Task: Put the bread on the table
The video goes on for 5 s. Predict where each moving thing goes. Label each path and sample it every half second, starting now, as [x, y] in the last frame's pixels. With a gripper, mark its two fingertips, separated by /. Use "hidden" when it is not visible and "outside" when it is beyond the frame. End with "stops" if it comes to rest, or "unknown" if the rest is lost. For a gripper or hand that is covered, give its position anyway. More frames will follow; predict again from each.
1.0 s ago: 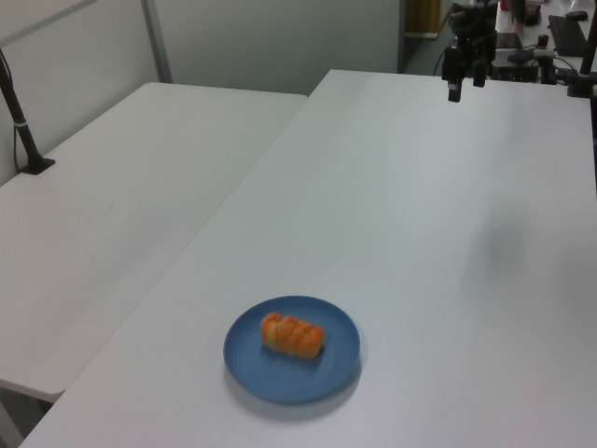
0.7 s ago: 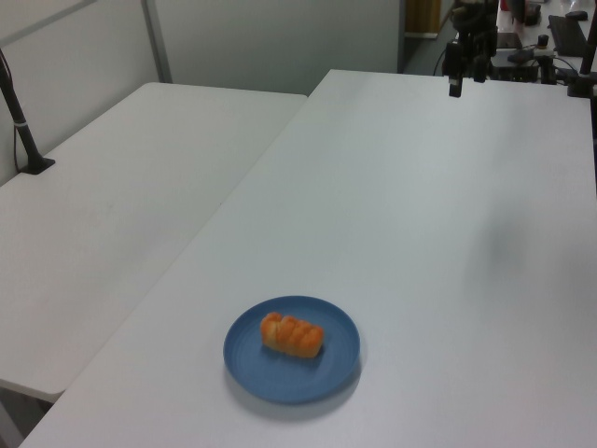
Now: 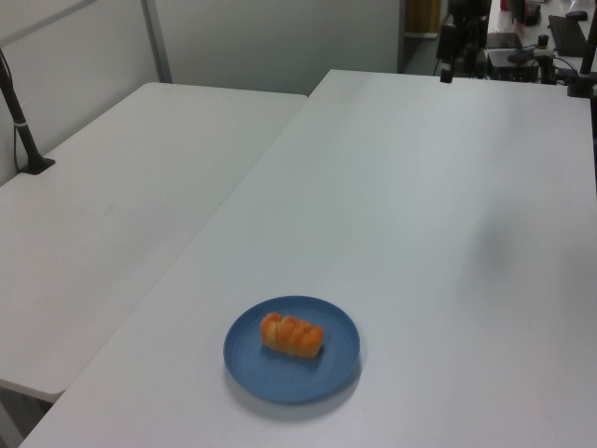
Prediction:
golden bread roll: [292, 336] [292, 336] [292, 336] [292, 336] [292, 336] [292, 336] [288, 331] [280, 312] [287, 217] [363, 138] [438, 117]
gripper: [466, 74]/[445, 83] [416, 97]/[400, 105] [347, 165]/[325, 176] [315, 236]/[292, 258] [315, 294]/[293, 323] [314, 317]/[296, 345] [305, 331]/[298, 341] [293, 315]/[290, 319] [294, 212]/[291, 214] [373, 138]/[371, 140] [447, 114]/[446, 116]

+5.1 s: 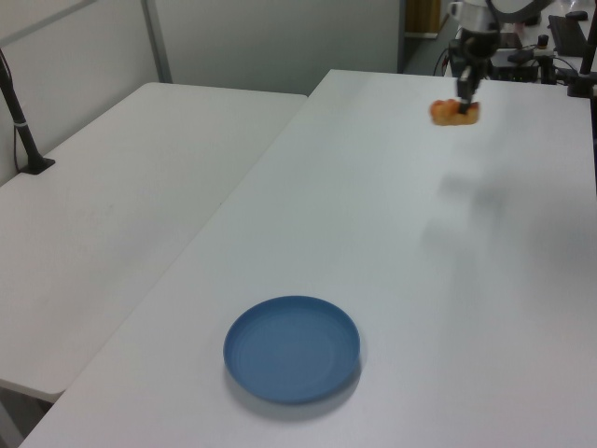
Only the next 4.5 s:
golden bread roll: [454, 113] [496, 117] [502, 125] [509, 122] stops
gripper: [464, 112]/[462, 113] [509, 115]/[508, 116] [511, 125]/[510, 126] [519, 118]/[517, 125] [520, 113]/[514, 129] [520, 112]/[513, 127] [517, 95]/[511, 108] [498, 61]/[490, 72] [467, 72]/[454, 87] [460, 83]/[448, 99]

